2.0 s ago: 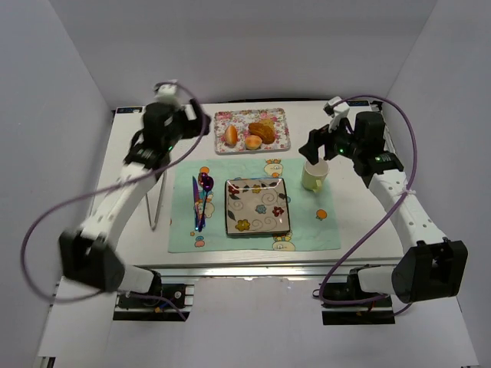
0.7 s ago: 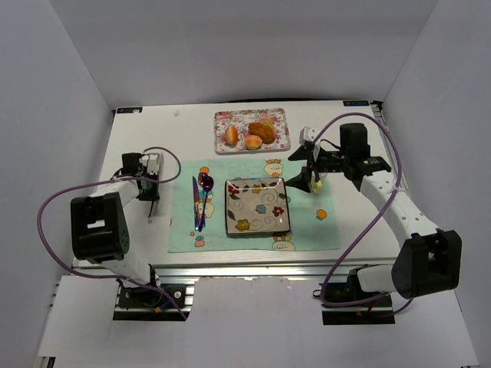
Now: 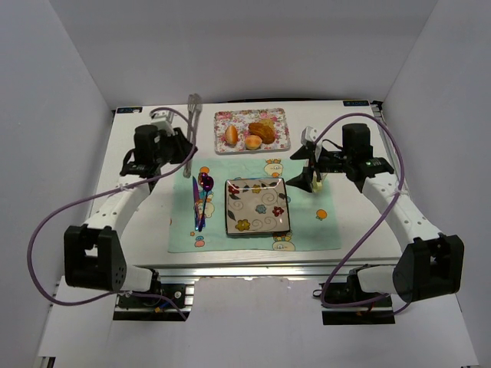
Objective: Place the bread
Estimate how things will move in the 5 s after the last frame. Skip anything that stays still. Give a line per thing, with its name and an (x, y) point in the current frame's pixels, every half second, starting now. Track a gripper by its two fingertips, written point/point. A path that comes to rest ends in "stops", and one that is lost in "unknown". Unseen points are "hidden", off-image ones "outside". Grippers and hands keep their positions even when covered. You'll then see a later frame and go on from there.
metal tongs: (192, 133) (218, 131) (219, 142) (219, 145) (219, 146) (238, 196) (241, 204) (240, 190) (233, 164) (227, 138) (231, 133)
oval orange bread roll: (231, 135) (231, 135) (232, 136) (232, 135) (233, 135) (264, 183) (264, 199) stops
robot's left gripper: (188, 149)/(195, 148) (214, 139)/(223, 138) (211, 146)/(221, 146) (212, 150)/(222, 151) (216, 152)/(218, 152) (233, 207)/(235, 208) (231, 211)/(241, 214) (231, 194)/(241, 196) (228, 138)/(232, 136) (226, 142)/(232, 135) (233, 143)/(237, 135)

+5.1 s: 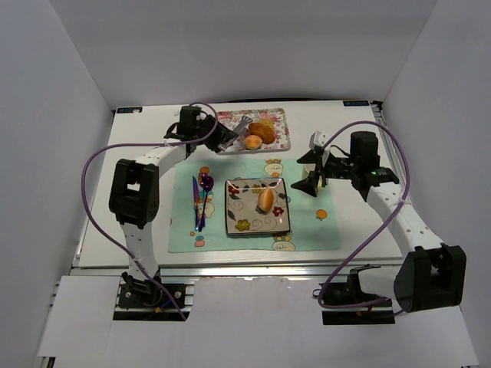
metal tongs: (233, 133) (233, 134) (235, 136) (235, 137) (222, 154) (207, 185) (211, 203) (213, 200) (207, 186) (161, 178) (151, 187)
brown oblong bread: (262, 132) (262, 132) (262, 132) (262, 132) (250, 146) (234, 174) (238, 194) (242, 194) stops
robot's left gripper: (233, 143)/(237, 135) (234, 143)/(238, 136) (235, 145)/(239, 137) (237, 143)/(239, 140) (217, 146)/(219, 144) (203, 206)/(206, 206) (208, 211)/(212, 211) (207, 208)/(215, 208) (201, 189)/(201, 189) (151, 194)/(156, 193) (137, 204)/(158, 198)

